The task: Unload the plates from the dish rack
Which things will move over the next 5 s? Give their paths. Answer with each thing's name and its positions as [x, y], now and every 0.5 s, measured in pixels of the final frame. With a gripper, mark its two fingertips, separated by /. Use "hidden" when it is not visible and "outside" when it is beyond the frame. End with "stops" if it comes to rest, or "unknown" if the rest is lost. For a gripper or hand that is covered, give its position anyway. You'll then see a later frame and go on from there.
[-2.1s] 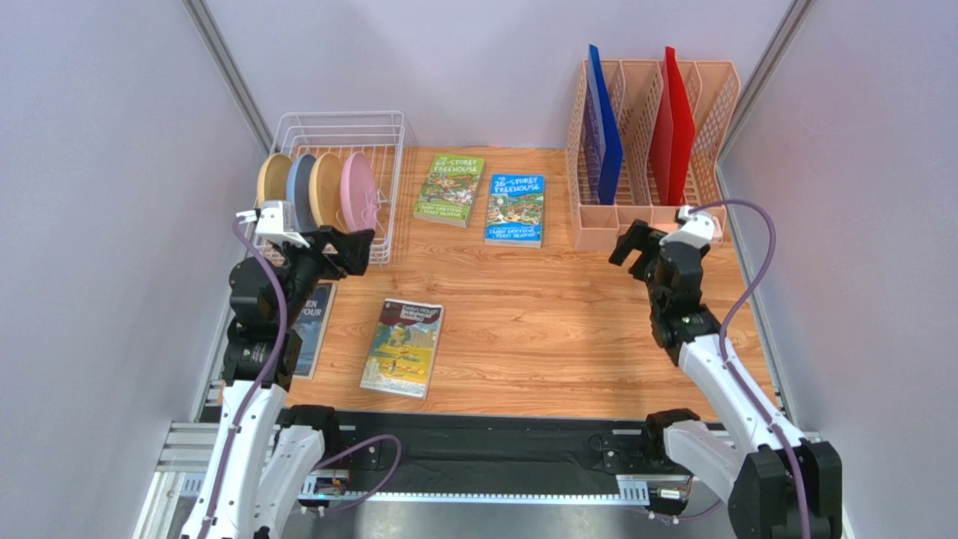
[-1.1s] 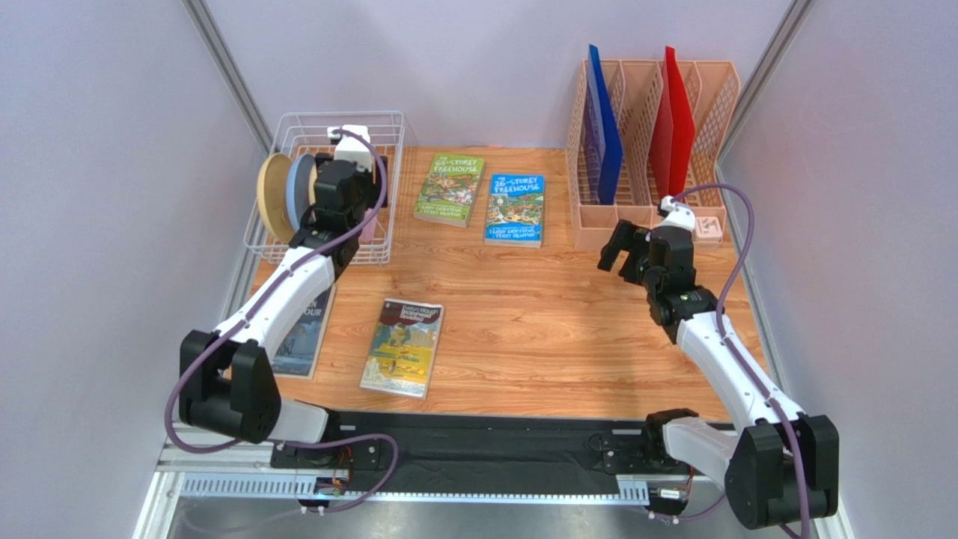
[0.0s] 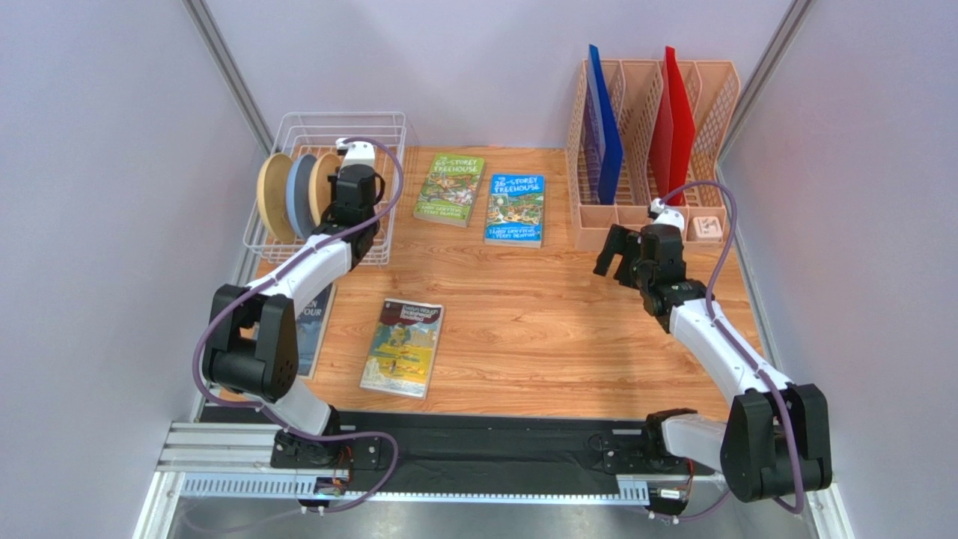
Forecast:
pink plate: [359, 195] [351, 188] [358, 174] [459, 253] [495, 302] [506, 297] [548, 296] [572, 314] [562, 323] stops
robot's left gripper: [343, 193]/[343, 193] [336, 191]/[336, 191] [337, 171]/[337, 171] [416, 260]/[416, 260] [450, 292]/[450, 292] [458, 289]/[458, 289] [424, 287]/[460, 287] [335, 247]/[380, 239] [315, 235]/[357, 224] [301, 207]/[335, 195] [305, 205]/[331, 196]
robot's right gripper: [600, 259]/[640, 271] [599, 261]/[639, 273] [586, 262]/[625, 272] [559, 278]/[593, 278] [536, 301]/[570, 300] [535, 303]/[553, 302] [598, 303]/[598, 303] [607, 329]/[610, 331] [601, 334]/[617, 340] [602, 325]/[621, 331] [596, 312]/[617, 317]

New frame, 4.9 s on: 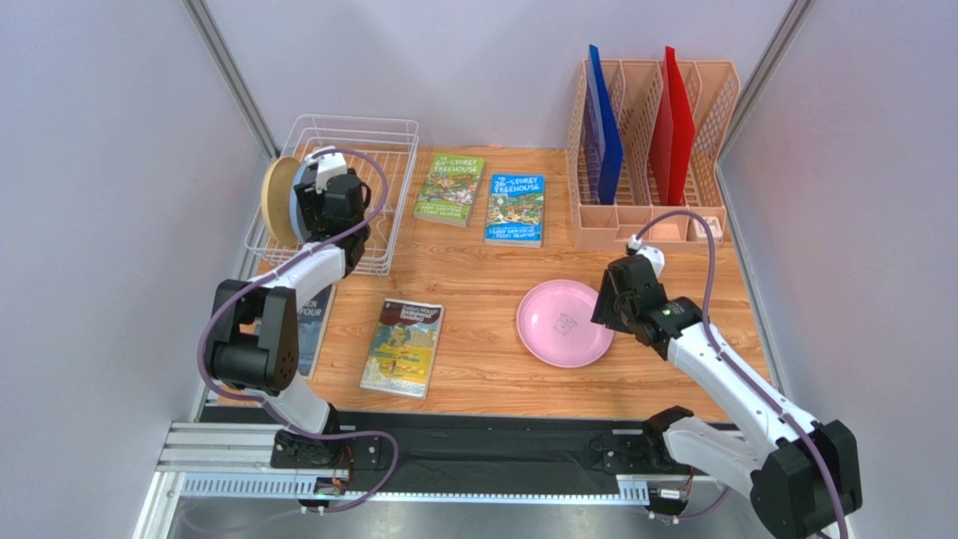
yellow plate: [335, 204] [334, 195] [322, 171] [365, 171] [420, 198] [434, 216] [543, 251] [573, 302] [569, 315] stops
robot's left gripper: [307, 204]/[336, 195] [318, 201]/[318, 201] [303, 188]/[303, 188] [336, 184]/[336, 184] [385, 212]/[385, 212] [395, 235]/[397, 234] [332, 241]/[367, 232] [313, 239]/[350, 228] [306, 242]/[343, 230] [298, 239]/[339, 226] [281, 228]/[315, 214]
robot's right gripper: [597, 312]/[618, 317] [595, 313]/[615, 317] [592, 305]/[612, 309] [548, 262]/[568, 264] [465, 224]/[482, 224] [469, 226]/[470, 226] [578, 274]/[580, 275] [606, 331]/[608, 332] [589, 335]/[599, 341] [587, 330]/[618, 345] [593, 313]/[626, 326]

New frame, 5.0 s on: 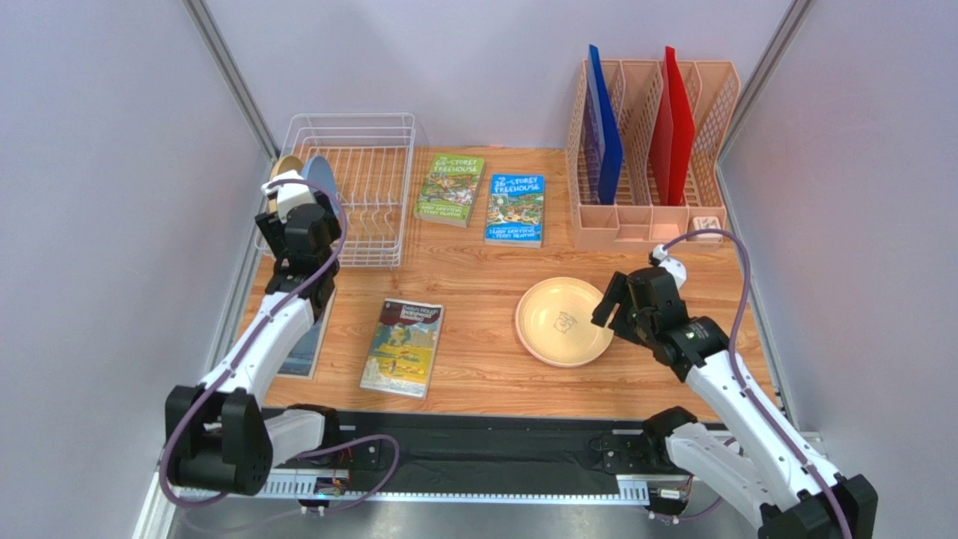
blue plate: [316, 198] [316, 198] [312, 194] [313, 187] [300, 159] [370, 212] [421, 237] [441, 247] [542, 264] [569, 310] [568, 318]
robot's left gripper: [280, 230]/[316, 215] [286, 209]/[313, 199] [295, 202]/[295, 202] [298, 199]/[298, 199] [286, 183]/[286, 183] [327, 218]/[327, 218] [380, 243]/[380, 243] [382, 248]/[386, 246] [378, 245]/[402, 243] [384, 250]/[404, 248] [356, 246]/[382, 239]
robot's right gripper: [595, 313]/[628, 326] [576, 293]/[609, 303] [566, 273]/[598, 281] [563, 276]/[595, 283] [568, 273]/[600, 281] [518, 257]/[544, 261] [453, 237]/[474, 238] [466, 240]/[467, 240] [580, 275]/[581, 275] [607, 326]/[608, 326] [588, 322]/[616, 333]

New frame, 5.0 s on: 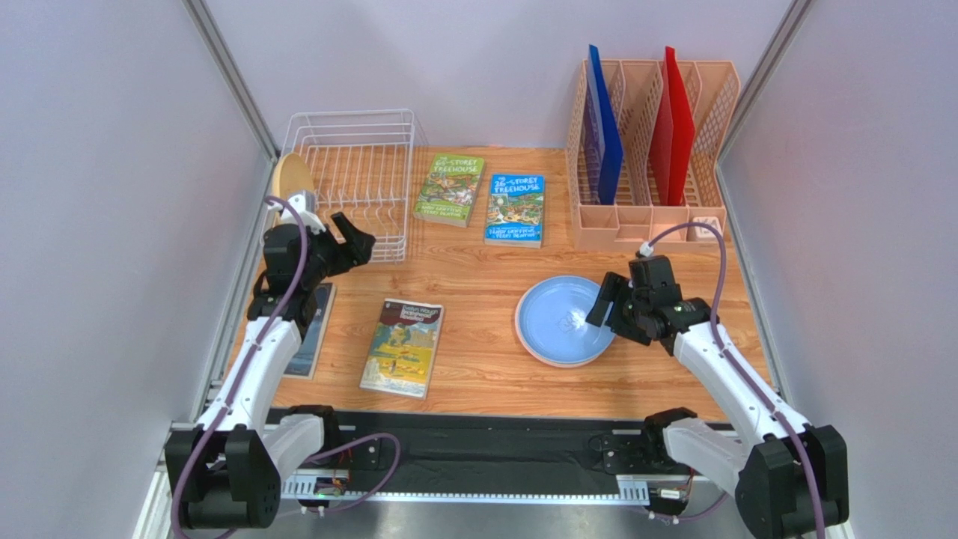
yellow plate: [292, 198] [292, 198] [300, 198] [307, 196] [304, 196] [304, 196] [303, 196] [314, 202] [293, 170] [323, 151] [418, 229]
robot's left gripper: [343, 246]/[372, 237] [263, 219]/[299, 202] [242, 191]/[270, 179] [253, 200]/[281, 188] [246, 173]/[279, 160] [273, 184]/[307, 177] [288, 195]/[314, 192] [286, 198]/[286, 198] [281, 181]/[281, 181] [289, 170]/[289, 170] [412, 285]/[412, 285]
robot's right gripper: [588, 318]/[619, 330] [592, 281]/[624, 294] [568, 265]/[598, 276] [565, 257]/[595, 267] [560, 258]/[590, 267] [558, 258]/[587, 267] [555, 259]/[583, 268] [556, 259]/[582, 268] [554, 261]/[582, 269] [556, 267]/[585, 273] [541, 294]/[567, 295]

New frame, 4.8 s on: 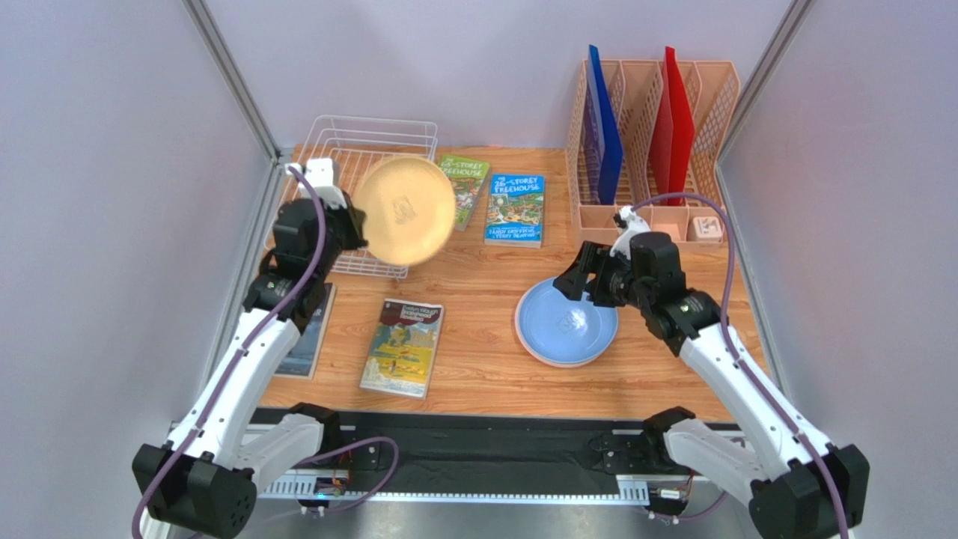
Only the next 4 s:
yellow plate: [403, 210] [451, 270] [453, 291] [470, 307] [525, 292] [567, 291] [569, 312] stops
robot's left gripper: [363, 213]/[363, 213] [422, 287]/[422, 287] [412, 295]/[412, 295] [427, 305]/[427, 305] [433, 302]/[445, 303] [408, 312]/[431, 313] [402, 313]/[427, 315] [400, 302]/[426, 307] [395, 251]/[424, 259]
robot's right gripper: [555, 283]/[583, 286] [524, 305]/[551, 304] [522, 306]/[551, 303] [513, 313]/[541, 311] [530, 304]/[531, 304] [614, 300]/[615, 300] [606, 324]/[613, 327] [601, 314]/[633, 327] [613, 283]/[646, 294]

